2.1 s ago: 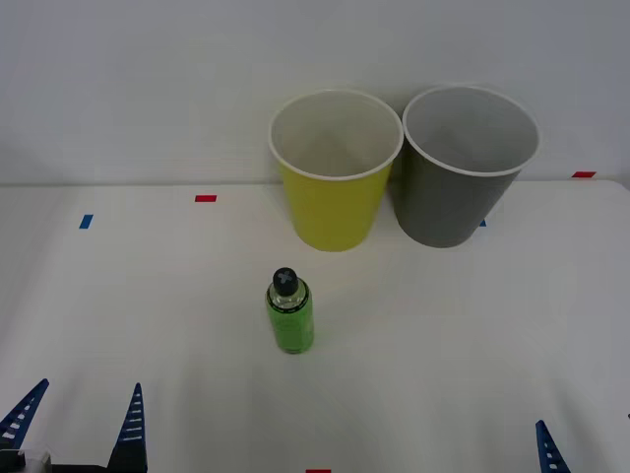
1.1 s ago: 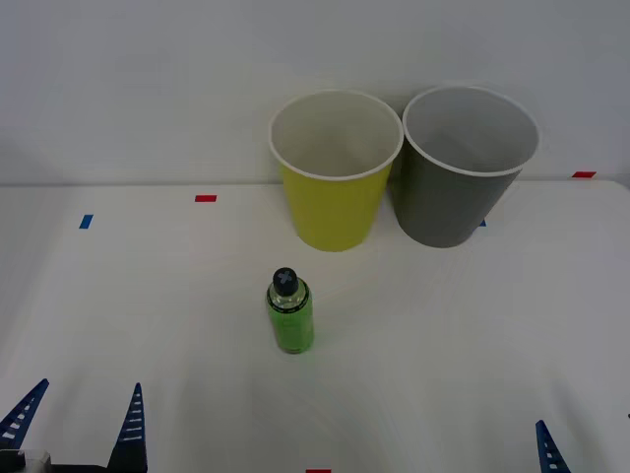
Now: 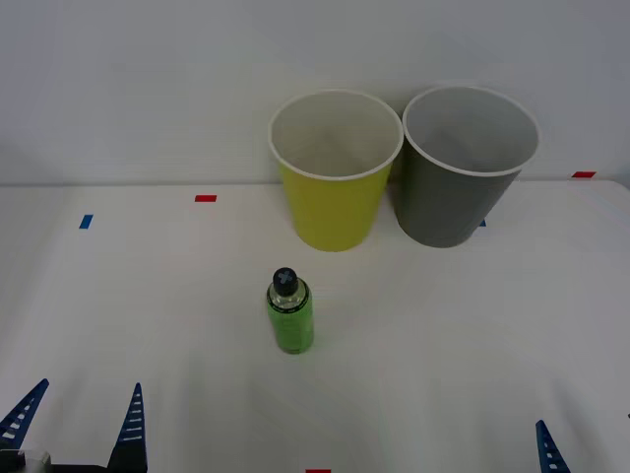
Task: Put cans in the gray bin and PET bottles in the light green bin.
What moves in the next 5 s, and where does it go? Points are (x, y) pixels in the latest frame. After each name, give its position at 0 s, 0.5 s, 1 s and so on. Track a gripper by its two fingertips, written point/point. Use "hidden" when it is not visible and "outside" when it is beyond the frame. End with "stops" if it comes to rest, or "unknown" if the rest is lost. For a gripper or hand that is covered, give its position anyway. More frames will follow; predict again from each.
robot's left gripper: (135, 388)/(49, 384) (135, 388)/(49, 384) (140, 399)/(56, 395) (191, 402)/(115, 380) (206, 409)/(142, 367) (235, 389)/(181, 339) (261, 372)/(213, 321) (281, 352)/(235, 302) (310, 346)/(265, 294) (327, 334)/(282, 283) (334, 323)/(290, 274)

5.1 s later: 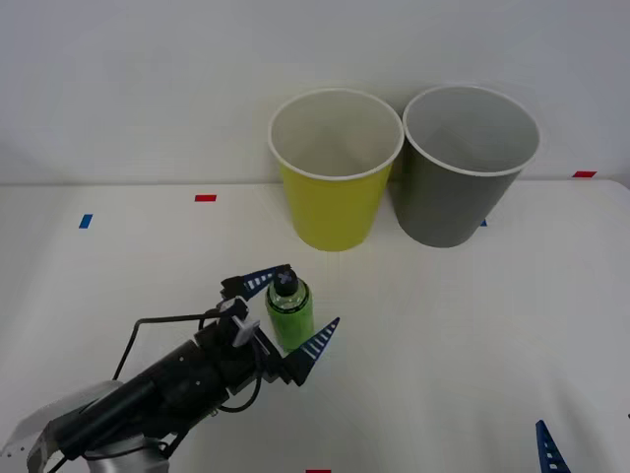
green-labeled PET bottle with black cap: (290, 311) (293, 312) (294, 310) (285, 281) (276, 252) (241, 178) (203, 136) (240, 90) (277, 45) (314, 44) (343, 48)
robot's left gripper: (334, 321)/(290, 271) (320, 302)/(305, 286) (318, 299)/(309, 289) (326, 280)/(317, 270) (304, 244)/(293, 233) (273, 169)/(260, 159) (241, 130)/(228, 120) (257, 44)/(244, 38) (300, 16)/(287, 12) (347, 21)/(334, 16) (372, 25)/(359, 20)

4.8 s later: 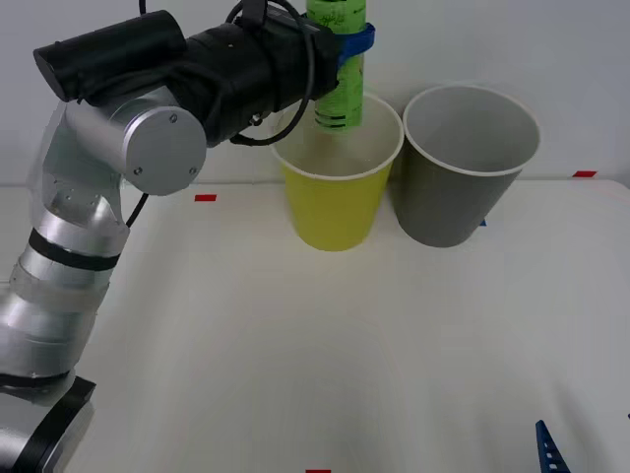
green-labeled PET bottle with black cap: (337, 47) (351, 49) (348, 52) (324, 149) (342, 181) (348, 181) (352, 179) (340, 177) (326, 176) stops
robot's left gripper: (362, 25)/(349, 21) (375, 30)/(363, 25) (372, 33)/(359, 28) (393, 41)/(332, 16) (393, 38)/(328, 10) (384, 37)/(319, 1) (336, 105)/(270, 67) (296, 163)/(230, 125) (269, 200)/(198, 163) (240, 262)/(166, 230) (216, 310)/(143, 285)

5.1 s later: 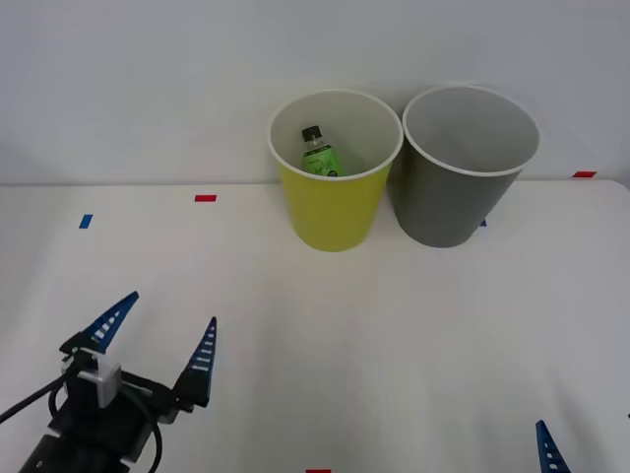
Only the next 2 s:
robot's left gripper: (210, 322)/(138, 299) (179, 384)/(103, 368) (156, 420)/(73, 408) (149, 424)/(66, 411) (149, 423)/(66, 411)

